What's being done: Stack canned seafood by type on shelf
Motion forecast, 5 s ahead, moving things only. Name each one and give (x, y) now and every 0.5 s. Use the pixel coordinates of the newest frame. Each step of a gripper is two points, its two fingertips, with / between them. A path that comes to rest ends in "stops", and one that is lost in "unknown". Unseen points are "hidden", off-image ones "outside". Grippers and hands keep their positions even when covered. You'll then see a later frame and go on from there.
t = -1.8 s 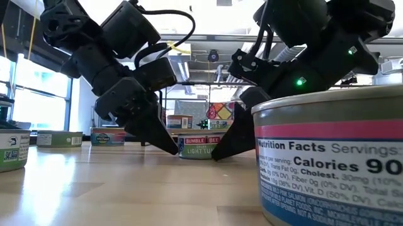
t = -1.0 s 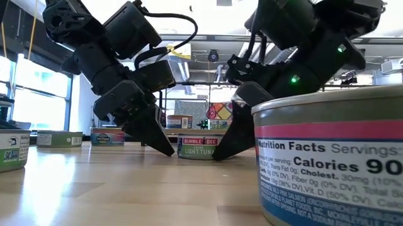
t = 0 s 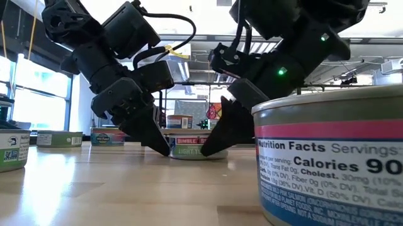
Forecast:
green Bumble Bee tuna can: (198, 147) (194, 147) (191, 147) (189, 147) (187, 145) (187, 145) (189, 145) (189, 144) (199, 136) (217, 123) (219, 123)
robot's left gripper: (166, 155)/(166, 155) (162, 152)/(162, 152) (141, 138)/(141, 138) (139, 150)/(139, 150) (159, 149)/(159, 149) (156, 151)/(156, 151) (158, 150)/(158, 150) (161, 147)/(161, 147) (154, 153)/(154, 153) (148, 157)/(148, 157) (150, 156)/(150, 156)
robot's right gripper: (201, 151)/(212, 142) (200, 153)/(214, 148) (219, 143)/(230, 142) (218, 152)/(226, 150) (190, 139)/(200, 135) (194, 152)/(202, 144) (199, 160)/(203, 150) (187, 149)/(198, 150) (192, 156)/(205, 156) (216, 129)/(231, 124) (214, 127)/(228, 124)

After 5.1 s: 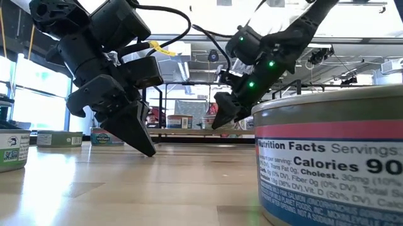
robot's left gripper: (150, 155)/(150, 155) (150, 155)/(150, 155) (150, 155)/(150, 155) (150, 155)/(150, 155) (150, 155)/(150, 155) (150, 155)/(150, 155) (153, 153)/(153, 153) (198, 118)/(198, 118) (205, 109)/(205, 109) (205, 109)/(205, 109) (207, 102)/(207, 102)
robot's right gripper: (214, 128)/(229, 125) (216, 128)/(230, 126) (218, 129)/(233, 131) (221, 127)/(236, 130) (224, 127)/(239, 129) (225, 127)/(239, 130) (226, 128)/(238, 130) (225, 123)/(236, 122) (231, 124)/(242, 124) (228, 122)/(241, 125) (227, 122)/(240, 123)

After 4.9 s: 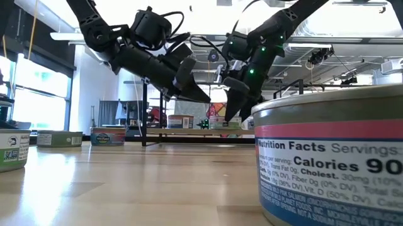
green Bumble Bee tuna can: (1, 151) (1, 151) (1, 151) (1, 151) (1, 151) (1, 151) (38, 152) stops
blue and pink salmon can: hidden hidden hidden hidden hidden hidden (3, 141) (74, 141) (131, 141) stops
robot's left gripper: (208, 101)/(208, 101) (209, 102)/(209, 102) (184, 82)/(184, 82) (131, 80)/(131, 80) (13, 82)/(13, 82) outside outside (108, 117)/(108, 117) (136, 114)/(136, 114) (130, 128)/(130, 128) (134, 129)/(134, 129)
robot's right gripper: (227, 122)/(239, 124) (227, 110)/(241, 114) (219, 94)/(233, 96) (209, 75)/(224, 81) (150, 58)/(161, 71) (137, 81)/(150, 88) (141, 81)/(156, 86) (165, 74)/(176, 77) (151, 82)/(162, 91) (152, 94)/(160, 96) (151, 89)/(154, 91)

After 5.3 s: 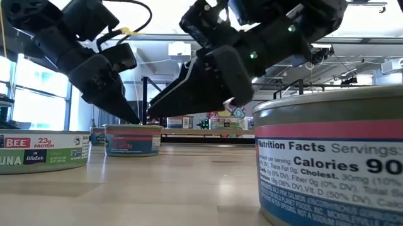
robot's left gripper: (137, 123)/(137, 123) (137, 131)/(137, 131) (139, 123)/(139, 123) (137, 129)/(137, 129) (134, 133)/(134, 133) (130, 135)/(130, 135) (132, 123)/(132, 123) (99, 132)/(99, 132) (85, 132)/(85, 132) (114, 115)/(114, 115) (133, 129)/(133, 129)
robot's right gripper: (150, 113)/(151, 105) (141, 116)/(144, 105) (141, 121)/(145, 108) (140, 119)/(144, 107) (130, 132)/(136, 116) (134, 129)/(151, 118) (147, 127)/(163, 128) (141, 133)/(162, 133) (151, 125)/(171, 127) (141, 123)/(157, 127) (136, 117)/(149, 124)

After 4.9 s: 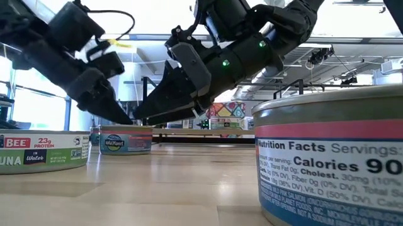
blue and pink salmon can: (125, 140) (125, 140) (122, 140) (125, 140) (128, 135) (129, 126) (128, 126) (127, 126) (130, 126) (152, 107) (174, 98)
robot's left gripper: (130, 125)/(130, 125) (131, 134)/(131, 134) (125, 134)/(125, 134) (131, 117)/(131, 117) (134, 133)/(134, 133) (133, 135)/(133, 135) (137, 131)/(137, 131) (137, 131)/(137, 131) (136, 131)/(136, 131) (136, 91)/(136, 91) (110, 39)/(110, 39)
robot's right gripper: (136, 117)/(149, 124) (136, 117)/(149, 123) (126, 104)/(139, 108) (128, 107)/(141, 110) (128, 107)/(141, 110) (137, 119)/(144, 105) (135, 115)/(142, 102) (136, 128)/(140, 110) (125, 126)/(131, 112) (154, 103)/(158, 92) (168, 98)/(171, 89)

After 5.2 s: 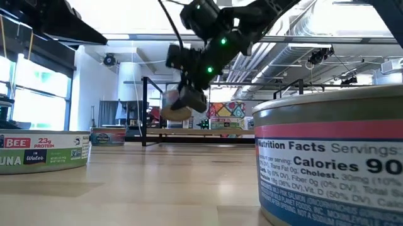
blue and pink salmon can: (176, 105) (179, 114) (182, 117) (184, 120) (183, 120) (181, 121) (173, 120) (176, 120) stops
robot's left gripper: (106, 41)/(106, 41) (105, 45)/(105, 45) (105, 45)/(105, 45) (105, 47)/(105, 47) (104, 48)/(104, 48) (104, 48)/(104, 48) (104, 48)/(104, 48) (104, 48)/(104, 48) (96, 53)/(96, 53) (99, 91)/(99, 91) (104, 97)/(104, 97)
robot's right gripper: (172, 106)/(174, 98) (176, 116)/(178, 106) (175, 116)/(179, 106) (181, 96)/(186, 94) (185, 113)/(186, 113) (179, 111)/(179, 111) (166, 114)/(166, 114) (173, 112)/(173, 112) (165, 83)/(165, 83) (190, 103)/(190, 103) (293, 84)/(293, 84)

